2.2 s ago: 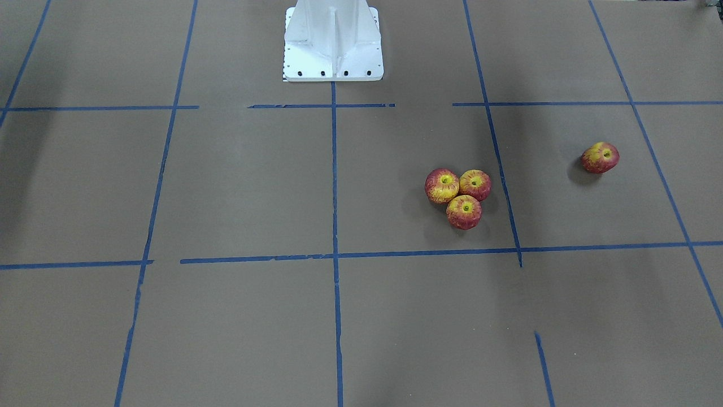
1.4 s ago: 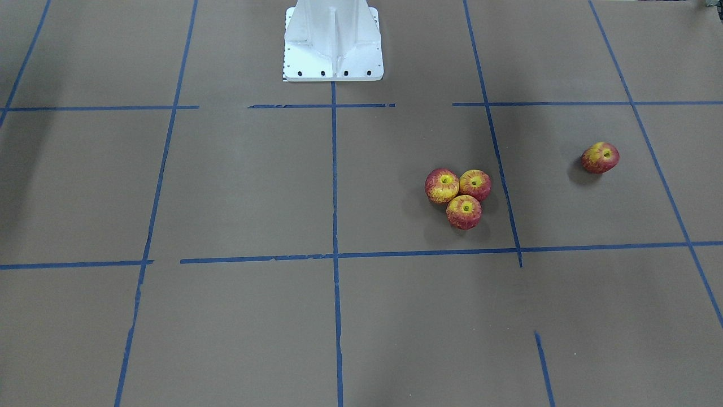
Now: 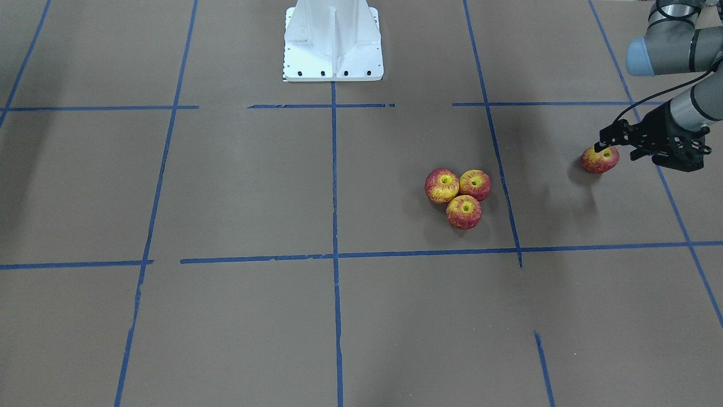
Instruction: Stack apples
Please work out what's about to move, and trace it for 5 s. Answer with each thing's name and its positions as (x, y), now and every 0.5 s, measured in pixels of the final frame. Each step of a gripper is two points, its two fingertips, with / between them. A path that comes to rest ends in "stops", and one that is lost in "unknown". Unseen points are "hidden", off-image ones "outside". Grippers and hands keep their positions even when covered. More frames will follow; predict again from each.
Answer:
red-yellow apple: (600, 157) (600, 157) (600, 157) (594, 157) (565, 158) (537, 159) (513, 163) (491, 169) (473, 174) stops
robot's left gripper: (629, 157)/(595, 149) (621, 157)/(588, 150) (615, 160)/(582, 153) (611, 162)/(581, 155) (611, 154)/(585, 147) (565, 165)/(537, 164) (496, 163)/(468, 165) (482, 170)/(454, 172) (482, 183)/(454, 186) stops

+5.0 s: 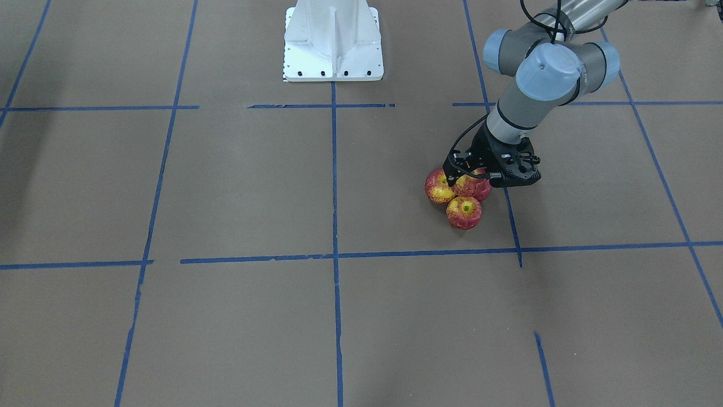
robot's left gripper: (478, 182)/(449, 184) (479, 182)/(448, 184) (484, 176)/(447, 179) (528, 159)/(488, 162) (619, 152)/(574, 151) outside/(693, 152) outside outside outside outside outside

